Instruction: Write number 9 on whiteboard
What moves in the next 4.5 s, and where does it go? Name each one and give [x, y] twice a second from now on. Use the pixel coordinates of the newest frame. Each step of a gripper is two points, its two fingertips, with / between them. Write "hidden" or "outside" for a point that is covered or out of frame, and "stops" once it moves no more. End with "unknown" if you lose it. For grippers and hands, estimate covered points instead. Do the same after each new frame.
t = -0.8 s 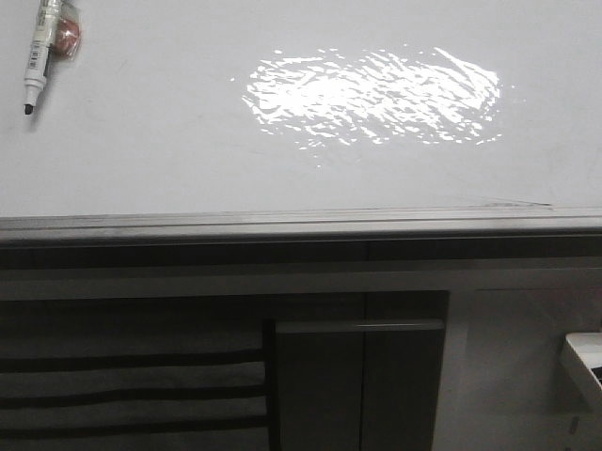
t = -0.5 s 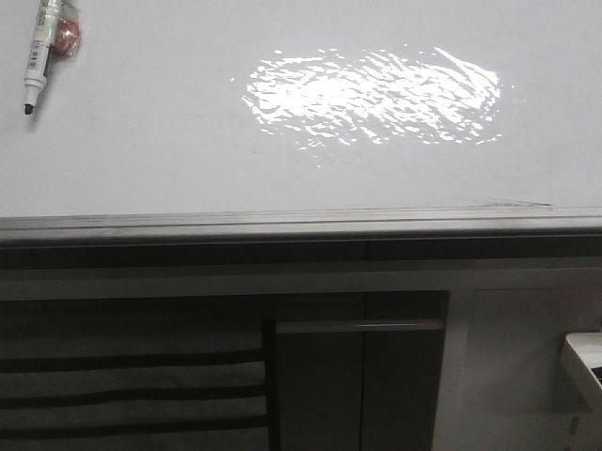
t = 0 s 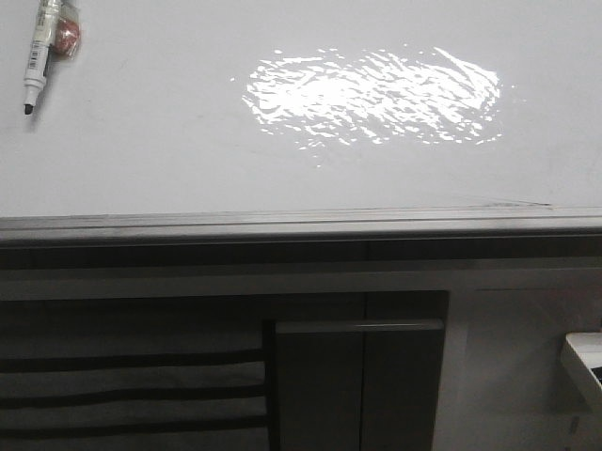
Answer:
black gripper: outside outside outside outside outside outside outside [47, 75]/[0, 70] [55, 72]/[16, 67] [63, 69]/[32, 63]

